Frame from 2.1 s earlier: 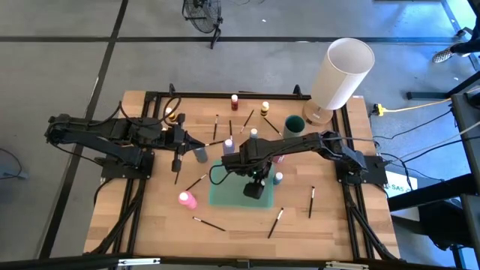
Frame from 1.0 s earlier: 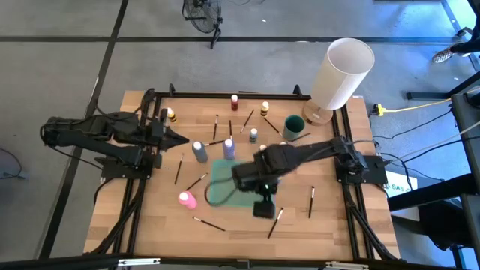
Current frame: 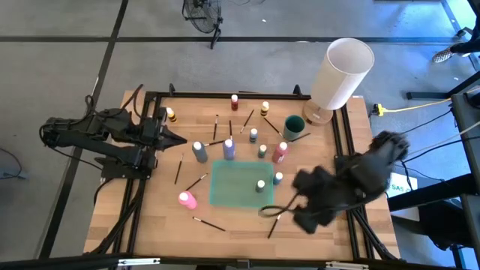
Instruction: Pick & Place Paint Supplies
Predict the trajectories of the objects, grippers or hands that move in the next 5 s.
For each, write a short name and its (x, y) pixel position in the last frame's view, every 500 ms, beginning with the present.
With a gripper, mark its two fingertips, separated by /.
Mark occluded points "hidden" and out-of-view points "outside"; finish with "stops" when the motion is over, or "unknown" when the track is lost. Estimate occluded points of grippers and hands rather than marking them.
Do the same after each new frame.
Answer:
robot's right gripper: (294, 209)/(302, 193) (317, 192)/(333, 188) (312, 186)/(327, 184) (309, 187)/(324, 186) (311, 184)/(327, 183) (309, 186)/(323, 185) (303, 188)/(317, 186) (305, 189)/(319, 189) (306, 189)/(319, 189) (309, 188)/(317, 188) (311, 188)/(314, 188)

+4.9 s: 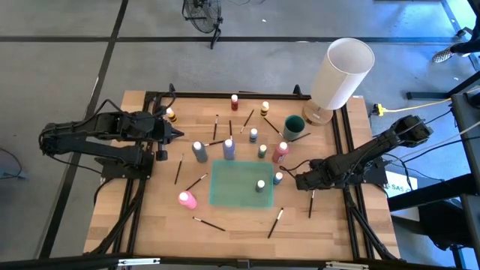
black paintbrush: (311, 202) (314, 203) (306, 199) (301, 175) hidden hidden hidden hidden hidden hidden hidden
robot's right gripper: (311, 188)/(314, 187) (312, 188)/(312, 188) (305, 188)/(305, 188) (301, 143)/(301, 143) (303, 113)/(303, 113) (298, 107)/(298, 107) (292, 113)/(292, 113) (294, 113)/(294, 113) (294, 115)/(294, 114) (291, 116)/(297, 116) (278, 111)/(287, 107)

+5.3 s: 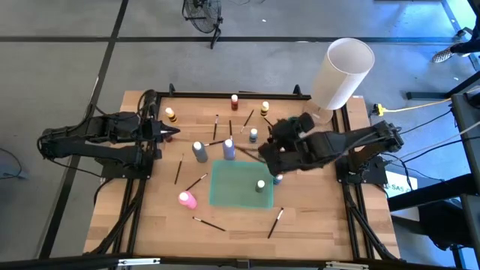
robot's left gripper: (181, 131)/(181, 131) (183, 132)/(183, 134) (182, 124)/(184, 131) (189, 135)/(190, 143) (184, 133)/(185, 140) (168, 135)/(173, 139) (172, 146)/(177, 149) (171, 149)/(176, 153) (182, 141)/(185, 147) (183, 142)/(184, 149) (181, 142)/(183, 155)
robot's right gripper: (269, 127)/(277, 121) (267, 148)/(275, 140) (266, 150)/(274, 143) (266, 152)/(274, 145) (268, 160)/(275, 152) (268, 160)/(275, 152) (269, 161)/(276, 153) (271, 163)/(278, 154) (274, 159)/(281, 150) stops

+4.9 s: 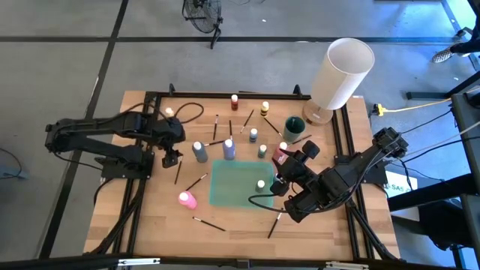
robot's left gripper: (180, 143)/(182, 155) (190, 138)/(190, 152) (198, 140)/(196, 154) (199, 140)/(198, 154) (198, 138)/(198, 152) (198, 138)/(198, 152) (199, 139)/(199, 152) (200, 140)/(200, 151) (199, 142)/(199, 151) (196, 139)/(197, 149) (195, 138)/(195, 149)

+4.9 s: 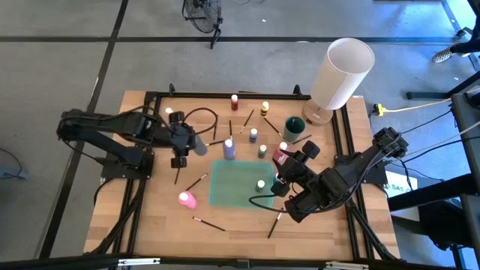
large gray paint bottle: (197, 145) (211, 159) (227, 169) (243, 166) (248, 167) (254, 168) stops
robot's left gripper: (194, 136)/(195, 146) (207, 150)/(206, 161) (228, 160)/(223, 170) (244, 159)/(239, 168) (250, 159)/(246, 168) (249, 162)/(246, 167) (248, 158)/(246, 160) (225, 147)/(225, 150) (212, 144)/(210, 154) (197, 140)/(195, 152) (197, 142)/(196, 153)
robot's right gripper: (274, 158)/(281, 150) (273, 162)/(280, 153) (273, 167)/(279, 158) (278, 181)/(284, 171) (281, 187)/(287, 177) stops

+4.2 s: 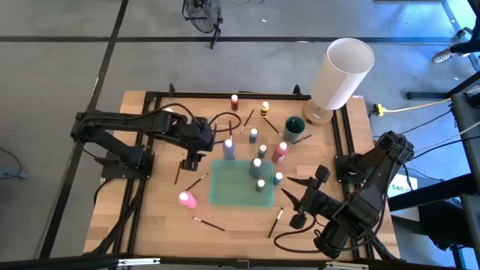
black paintbrush: (215, 143) (215, 143) (215, 143) (215, 143) (215, 143) (215, 144) (215, 145) (212, 143) (206, 136) (200, 130) (204, 131)
robot's left gripper: (208, 142)/(205, 154) (193, 142)/(192, 153) (198, 140)/(198, 150) (199, 141)/(200, 151) (199, 143)/(199, 153) (198, 146)/(199, 154) (199, 148)/(200, 151) (200, 149)/(200, 149) (194, 144)/(194, 144) (188, 136)/(188, 136) (184, 118)/(184, 118)

